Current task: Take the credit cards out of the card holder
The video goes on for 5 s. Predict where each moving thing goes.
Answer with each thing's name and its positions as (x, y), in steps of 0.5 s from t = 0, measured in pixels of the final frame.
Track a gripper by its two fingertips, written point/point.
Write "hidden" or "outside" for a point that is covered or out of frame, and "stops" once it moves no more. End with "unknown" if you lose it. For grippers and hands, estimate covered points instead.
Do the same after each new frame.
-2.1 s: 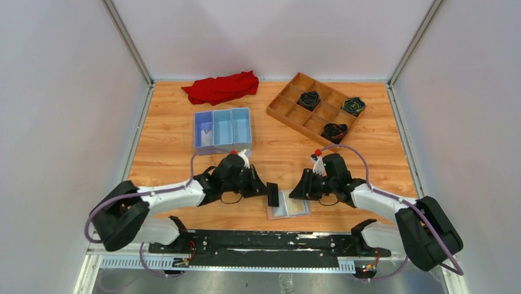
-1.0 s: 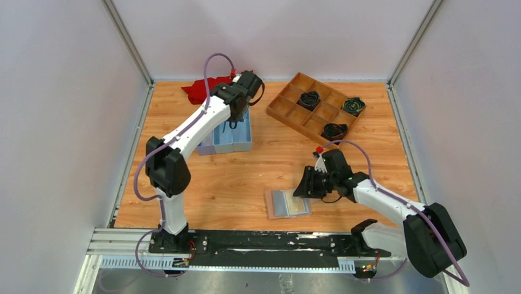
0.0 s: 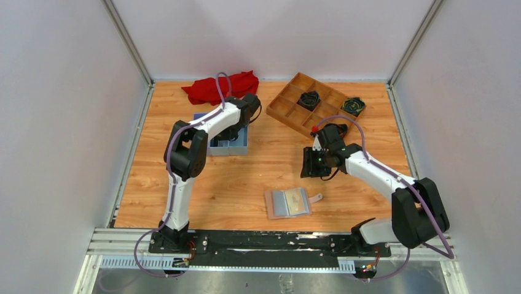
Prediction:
gold credit card: (295, 201) (295, 201) (295, 201) (295, 201) (295, 201) (295, 201) (294, 201) (287, 201) (282, 202) stops
robot's left gripper: (218, 138)/(218, 138) (220, 137)/(220, 137) (222, 135)/(224, 135) (233, 124)/(237, 125) (256, 168)/(261, 168) (282, 199)/(286, 199) (280, 195)/(285, 196) (274, 192)/(279, 191) (256, 183)/(261, 182) (271, 191)/(276, 190) (284, 201)/(289, 200)
robot's right gripper: (301, 175)/(310, 175) (300, 176)/(309, 176) (302, 172)/(311, 172) (303, 173)/(313, 174) (302, 191)/(311, 192) (298, 199)/(305, 201) (296, 203)/(303, 204) (288, 203)/(295, 204) (275, 211)/(282, 210) (285, 197)/(292, 197) (296, 193)/(302, 195)

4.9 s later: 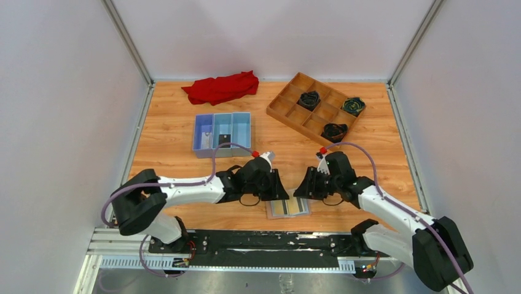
gold credit card: (296, 203) (295, 203) (292, 203) (289, 203) (287, 203) (282, 202) (276, 199) (271, 196) (259, 186) (255, 167) hidden
robot's left gripper: (284, 198)/(289, 197) (286, 202)/(292, 201) (284, 204)/(289, 203) (284, 205)/(287, 204) (284, 206)/(285, 205) (280, 206)/(280, 206) (272, 209)/(272, 209) (273, 200)/(273, 200) (256, 190)/(256, 190) (251, 158)/(251, 158) (249, 126)/(249, 126)
robot's right gripper: (294, 194)/(300, 196) (296, 196)/(302, 198) (294, 198)/(299, 200) (292, 198)/(297, 200) (291, 198)/(296, 200) (291, 198)/(295, 200) (290, 199)/(294, 200) (290, 199)/(294, 200) (291, 199)/(295, 200) (296, 188)/(307, 190) (319, 163)/(335, 164)

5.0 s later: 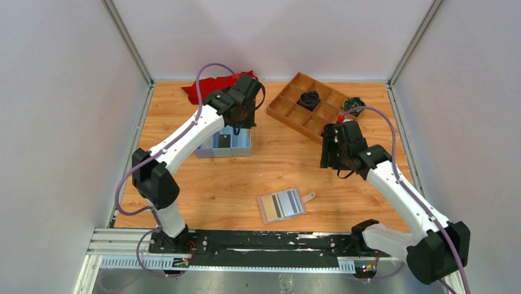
robot's left gripper: (248, 125)/(248, 125) (240, 124)/(240, 124) (241, 135)/(241, 135) (240, 134)/(242, 135) (245, 131)/(250, 131) (252, 120)/(259, 121) (252, 152)/(259, 154) (251, 188)/(258, 188) (261, 191)/(268, 190) (262, 200)/(268, 199) (265, 201)/(269, 201)
robot's right gripper: (321, 162)/(337, 163) (326, 152)/(342, 155) (332, 146)/(347, 149) (333, 144)/(348, 147) (331, 138)/(347, 141) (321, 139)/(335, 143) (301, 172)/(314, 174) (294, 198)/(305, 198) (291, 198)/(301, 197) (285, 201)/(291, 200) (279, 204)/(283, 204)

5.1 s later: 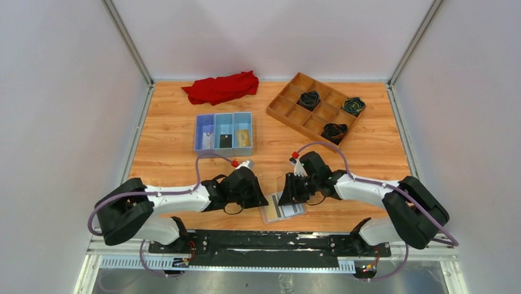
card holder with clear sleeves: (282, 206) (286, 207) (289, 208) (291, 208) (294, 207) stops
gold credit card: (273, 208) (276, 208) (278, 209) (281, 208) (284, 207) (286, 206) stops
robot's left gripper: (264, 203)/(268, 203) (267, 205)/(269, 204) (270, 204)/(272, 204) (272, 204)/(273, 204) (273, 204)/(275, 203) (275, 204)/(276, 204) (275, 204)/(277, 203) (274, 203)/(275, 203) (274, 203)/(276, 202) (275, 201)/(279, 201) (279, 202)/(283, 202)
robot's right gripper: (278, 204)/(282, 204) (278, 206)/(281, 206) (281, 208)/(283, 208) (283, 208)/(285, 208) (287, 206)/(287, 206) (291, 205)/(292, 206) stops

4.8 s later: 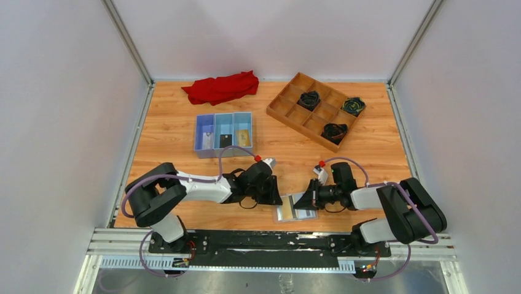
gold credit card: (289, 207) (289, 206) (289, 206) (290, 206) (290, 206) (291, 206) (295, 206) (300, 206) (302, 204) (300, 196) (297, 188)
robot's left gripper: (279, 202)/(282, 203) (280, 202)/(283, 202) (280, 202)/(283, 202) (281, 202)/(283, 202) (281, 202)/(284, 202) (281, 202)/(284, 202) (281, 202)/(284, 202) (281, 202)/(283, 202) (276, 195)/(280, 195) (271, 190)/(284, 192) (282, 189)/(295, 192)
robot's right gripper: (294, 207)/(294, 207) (294, 205)/(295, 207) (295, 206)/(295, 206) (295, 205)/(297, 207) (297, 206)/(297, 206) (298, 206)/(298, 206) (302, 206)/(302, 206) (307, 206)/(307, 206) (308, 204)/(308, 204) (308, 198)/(308, 198) (303, 187)/(303, 187)

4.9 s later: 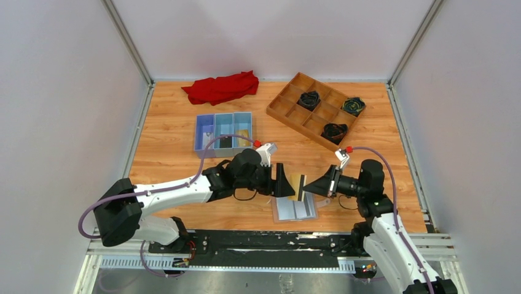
gold credit card: (297, 188) (295, 187) (293, 186) hidden hidden hidden (245, 141) hidden (243, 139) stops
robot's left gripper: (281, 190)/(294, 192) (290, 188)/(296, 188) (294, 186)/(294, 186) (266, 143)/(266, 143) (245, 136)/(245, 136) (242, 132)/(242, 132) (242, 131)/(244, 131) (249, 131)/(251, 132) (260, 185)/(263, 185) (271, 180)/(273, 181) (281, 171)/(284, 173)
robot's right gripper: (303, 188)/(303, 188) (301, 188)/(301, 188) (300, 189)/(301, 190) (302, 192)/(308, 196) (304, 198)/(312, 201) (304, 199)/(313, 203) (304, 199)/(313, 202) (304, 197)/(315, 201) (305, 195)/(314, 198) (300, 201)/(309, 204) (302, 184)/(314, 187)

